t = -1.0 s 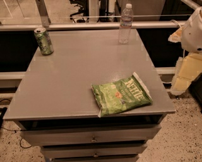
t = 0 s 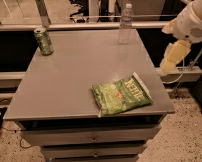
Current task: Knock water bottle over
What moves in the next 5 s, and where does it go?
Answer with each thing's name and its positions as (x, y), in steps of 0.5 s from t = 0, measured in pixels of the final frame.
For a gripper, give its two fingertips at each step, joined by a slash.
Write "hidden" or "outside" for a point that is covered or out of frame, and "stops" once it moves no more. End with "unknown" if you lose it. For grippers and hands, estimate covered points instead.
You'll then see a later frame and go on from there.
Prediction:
clear plastic water bottle: (126, 25) (126, 25) (126, 25) (126, 25) (126, 25) (126, 25) (126, 25) (125, 25) (125, 24) (123, 23) (122, 27)
robot gripper with yellow fingers: (162, 73)/(163, 30) (149, 56)/(156, 22) (142, 43)/(153, 12) (140, 42)/(153, 12) (131, 37)/(143, 18) (122, 32)/(132, 23) (116, 28)/(126, 20) (113, 25)/(122, 18) (117, 23)/(122, 18) (117, 22)/(122, 16) (117, 27)/(120, 19)

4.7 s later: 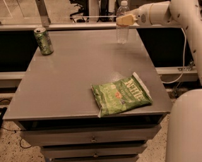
clear plastic water bottle: (123, 23) (122, 30) (122, 37) (121, 43) (116, 47) (112, 50) (110, 53) (108, 52) (109, 53) (110, 55) (111, 55)
robot gripper with yellow fingers: (117, 21)/(122, 15) (117, 30)/(119, 21) (116, 39)/(117, 27) (116, 47)/(114, 32) (112, 53)/(108, 37) (111, 60)/(101, 41) (114, 72)/(94, 43) (113, 74)/(93, 46) (115, 71)/(97, 43) (120, 65)/(108, 36) (129, 52)/(127, 26)

